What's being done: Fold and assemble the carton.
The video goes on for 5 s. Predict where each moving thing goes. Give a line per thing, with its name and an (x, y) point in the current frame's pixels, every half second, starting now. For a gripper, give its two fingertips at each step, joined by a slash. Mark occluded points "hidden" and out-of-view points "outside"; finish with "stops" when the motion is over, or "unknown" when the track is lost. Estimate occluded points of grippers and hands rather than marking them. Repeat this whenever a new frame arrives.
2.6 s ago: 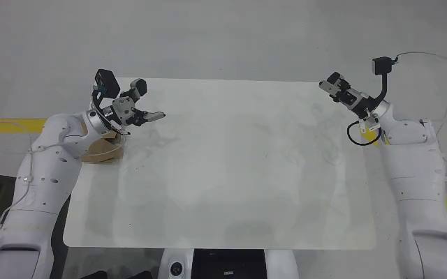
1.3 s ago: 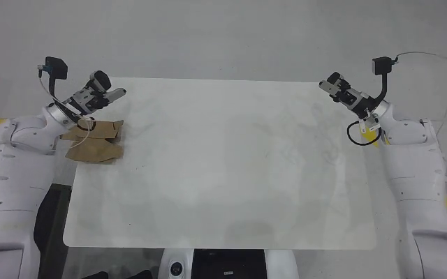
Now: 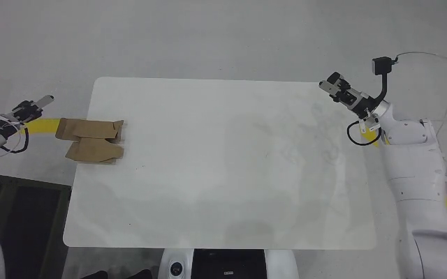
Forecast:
brown cardboard carton: (94, 140) (94, 140) (95, 140) (96, 139) (89, 124) (87, 90) (117, 74) (167, 87) (202, 115) (217, 141) (219, 150)
robot's left gripper: (34, 108)/(50, 97) (35, 126)/(57, 113) (60, 135)/(75, 120) (71, 132)/(78, 125) (64, 109)/(64, 109) (42, 71)/(42, 71) (88, 53)/(88, 53) (143, 59)/(143, 59) (187, 90)/(187, 90) (210, 116)/(210, 116) (213, 124)/(213, 124)
robot's right gripper: (321, 84)/(325, 77) (321, 84)/(325, 77) (321, 84)/(325, 77) (321, 84)/(325, 77) (321, 84)/(325, 77) (321, 84)/(325, 77) (321, 84)/(325, 77) (321, 84)/(325, 77) (321, 84)/(325, 77) (303, 95)/(301, 90) (268, 116)/(261, 119)

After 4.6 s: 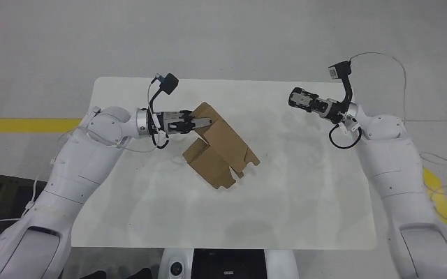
brown cardboard carton: (220, 146) (219, 151) (221, 155) (223, 160) (224, 163) (223, 164) (226, 153) (230, 129) (233, 117) (236, 116) (230, 117)
robot's left gripper: (211, 120)/(211, 120) (213, 124)/(213, 124) (216, 125)/(216, 125) (217, 134)/(217, 134) (220, 133)/(220, 133) (221, 135)/(221, 135) (211, 119)/(209, 122) (205, 116)/(204, 115) (213, 128)/(216, 125) (221, 129)/(223, 126) (219, 126)/(219, 126)
robot's right gripper: (293, 97)/(288, 95) (268, 115)/(261, 119) (268, 115)/(261, 119) (260, 131)/(254, 132) (239, 153)/(237, 151) (229, 156)/(229, 156) (232, 151)/(232, 151) (243, 120)/(243, 120) (246, 112)/(246, 112) (249, 112)/(249, 112) (258, 106)/(251, 115)

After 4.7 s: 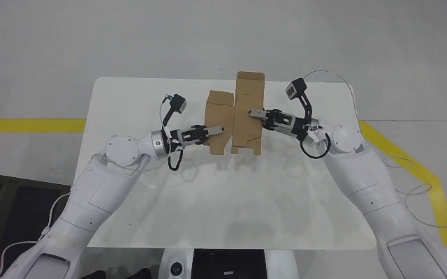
brown cardboard carton: (236, 116) (226, 118) (224, 155) (226, 163) (228, 162) (228, 152) (232, 132) (234, 125) stops
robot's left gripper: (223, 129)/(223, 128) (212, 128)/(212, 128) (207, 157)/(207, 157) (210, 164)/(210, 164) (210, 163)/(210, 163) (204, 145)/(204, 146) (198, 121)/(197, 110) (205, 121)/(199, 103) (200, 117)/(189, 97) (200, 116)/(190, 95) (202, 116)/(197, 97)
robot's right gripper: (249, 112)/(249, 113) (270, 108)/(260, 117) (269, 129)/(263, 133) (260, 141)/(256, 143) (254, 147)/(253, 147) (254, 144)/(254, 144) (261, 126)/(261, 126) stops

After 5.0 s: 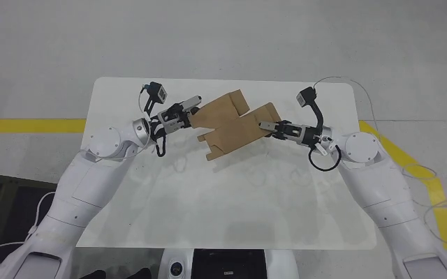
brown cardboard carton: (233, 125) (233, 126) (233, 126) (222, 136) (224, 140) (229, 143) (234, 146) stops
robot's left gripper: (202, 116)/(197, 97) (206, 116)/(206, 110) (205, 115)/(205, 114) (204, 121)/(204, 120) (211, 134)/(211, 134) (216, 134)/(216, 134) (215, 133)/(215, 133) (217, 135)/(217, 135) (217, 135)/(217, 134) (211, 131)/(200, 124) (213, 136)/(196, 127)
robot's right gripper: (259, 124)/(259, 124) (257, 125)/(257, 125) (257, 125)/(257, 125) (280, 117)/(277, 119) (256, 149)/(245, 143) (249, 145)/(239, 140) (247, 133)/(234, 135) (234, 137)/(229, 138) (228, 139)/(228, 139) stops

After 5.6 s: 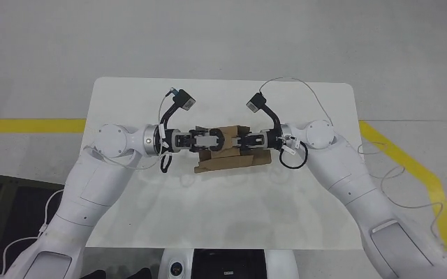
brown cardboard carton: (230, 149) (230, 154) (229, 159) (235, 144) (232, 147) (227, 161) (224, 161) (224, 155) (235, 132) (238, 125) (238, 122)
robot's left gripper: (222, 140)/(216, 140) (206, 123)/(201, 122) (202, 125)/(200, 123) (196, 120)/(194, 118) (206, 130)/(204, 129) (205, 128)/(203, 126) (209, 132)/(206, 131) (203, 124)/(198, 118) (202, 120)/(193, 116) (211, 130)/(204, 126) (217, 138)/(212, 137)
robot's right gripper: (221, 143)/(221, 143) (228, 139)/(228, 139) (223, 153)/(223, 153) (228, 137)/(228, 137) (224, 140)/(224, 140) (218, 157)/(218, 157) (215, 156)/(215, 156) (216, 150)/(216, 150) (229, 126)/(229, 126) (230, 118)/(230, 118) (230, 113)/(230, 113)

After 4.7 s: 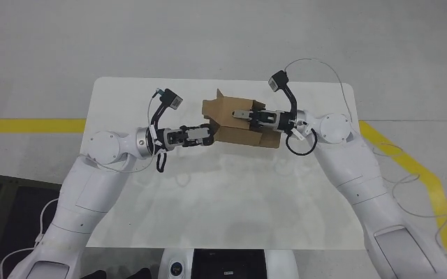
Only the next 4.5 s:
brown cardboard carton: (240, 122) (237, 121) (234, 120) (240, 122) (256, 128) (257, 135) (247, 138) (239, 142) (242, 134) (245, 126)
robot's left gripper: (213, 134)/(207, 131) (220, 140)/(215, 140) (220, 139)/(216, 138) (212, 134)/(204, 132) (193, 129)/(198, 133) (199, 134)/(214, 143) (206, 137)/(221, 149) (206, 134)/(220, 146) (206, 135)/(219, 146) (208, 143)/(222, 158)
robot's right gripper: (233, 113)/(233, 113) (228, 113)/(228, 113) (223, 119)/(223, 119) (236, 115)/(236, 115) (254, 125)/(254, 125) (255, 131)/(255, 131) (244, 136)/(244, 136) (235, 144)/(235, 144) (235, 141)/(235, 141) (243, 120)/(243, 121)

